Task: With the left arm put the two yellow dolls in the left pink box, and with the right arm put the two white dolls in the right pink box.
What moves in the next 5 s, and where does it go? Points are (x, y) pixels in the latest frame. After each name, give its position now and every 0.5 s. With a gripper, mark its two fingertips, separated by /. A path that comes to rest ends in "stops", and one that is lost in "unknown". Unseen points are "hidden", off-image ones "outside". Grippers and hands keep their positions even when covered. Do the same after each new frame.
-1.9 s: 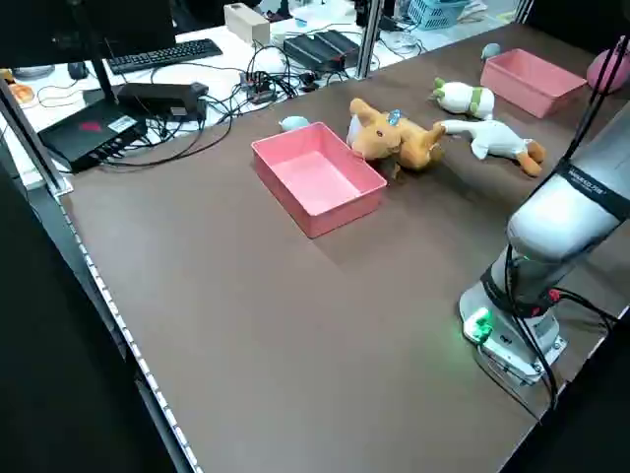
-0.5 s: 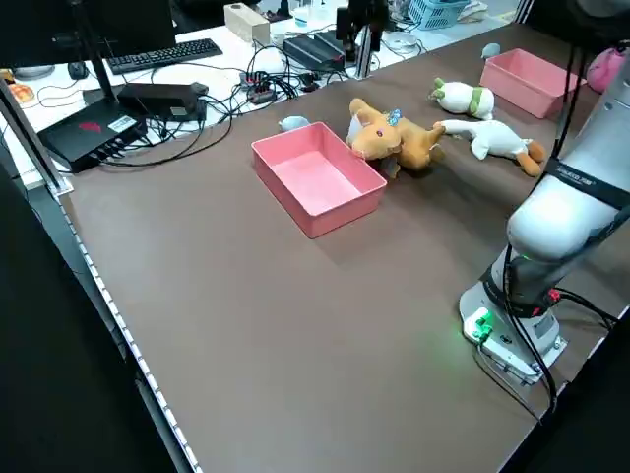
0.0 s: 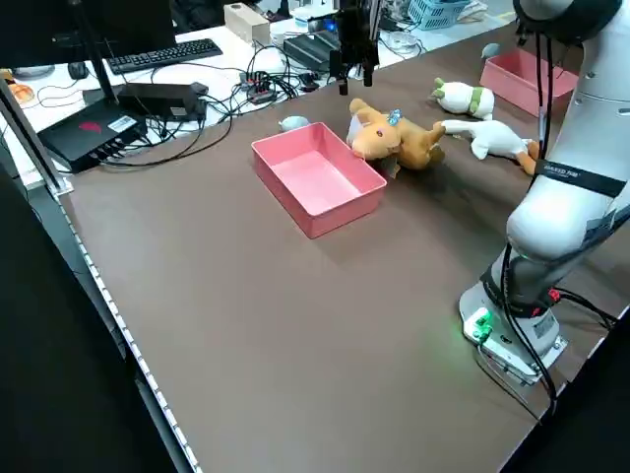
yellow plush doll with white belly: (372, 132) (372, 132) (372, 133) (372, 134) (372, 134) (373, 130) (374, 126) (359, 128) (328, 137) (317, 150) (316, 161)
white and green plush doll: (464, 99) (464, 99) (464, 99) (464, 99) (467, 97) (491, 84) (516, 72) (530, 68) (532, 75) stops
left gripper: (344, 95)/(368, 87) (350, 109)/(376, 101) (353, 116)/(379, 108) (356, 120)/(381, 112) (359, 123)/(383, 116) (363, 118)/(380, 111) (367, 113)/(378, 107) (354, 114)/(362, 108) (323, 122)/(331, 115) (312, 135)/(320, 128) (312, 136)/(322, 129)
right gripper: (519, 46)/(531, 42) (496, 80)/(496, 69) (485, 90)/(486, 78) (478, 95)/(482, 83) (474, 97)/(481, 86) (494, 84)/(500, 75) (513, 72)/(519, 64) (526, 66)/(531, 58) (530, 67)/(536, 57) (526, 78)/(531, 67) (517, 96)/(522, 86)

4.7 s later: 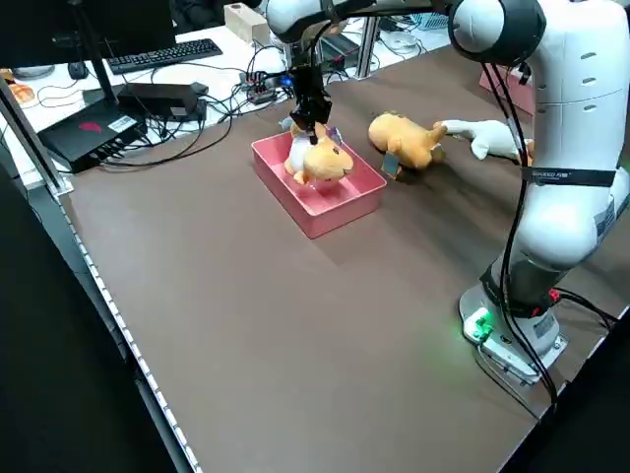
yellow plush doll with white belly: (318, 158) (314, 164) (310, 170) stops
white plush goose: (493, 140) (493, 140) (493, 141) (498, 129) (511, 99) (523, 87) (536, 76) stops
left gripper: (313, 143)/(321, 136) (311, 130)/(324, 123) (309, 118)/(327, 110) (320, 108)/(340, 100) (352, 105)/(367, 97) (367, 111)/(383, 102) (383, 118)/(398, 107) (389, 126)/(405, 115) (390, 131)/(404, 120) (391, 127)/(400, 119) (386, 124)/(392, 118)
right gripper: (522, 86)/(527, 75) (513, 106)/(519, 96) (504, 126)/(511, 116) (502, 126)/(509, 118) (513, 95)/(519, 89) (526, 85)/(532, 79) (538, 75)/(544, 68) (544, 66)/(551, 57) (545, 60)/(553, 49) outside outside

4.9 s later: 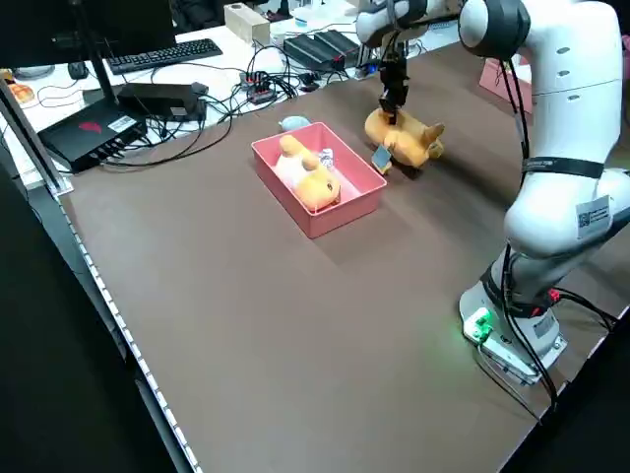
yellow plush doll with blue tag: (404, 137) (380, 141) (357, 144) (342, 148) (345, 153) (347, 158) stops
left gripper: (392, 124)/(398, 117) (369, 125)/(376, 119) (345, 126)/(355, 120) (329, 126)/(341, 121) (325, 121)/(342, 120) (322, 116)/(342, 119) (326, 101)/(349, 104) (337, 75)/(360, 78) (348, 49)/(371, 51) (356, 36)/(380, 37) (362, 33)/(388, 32)

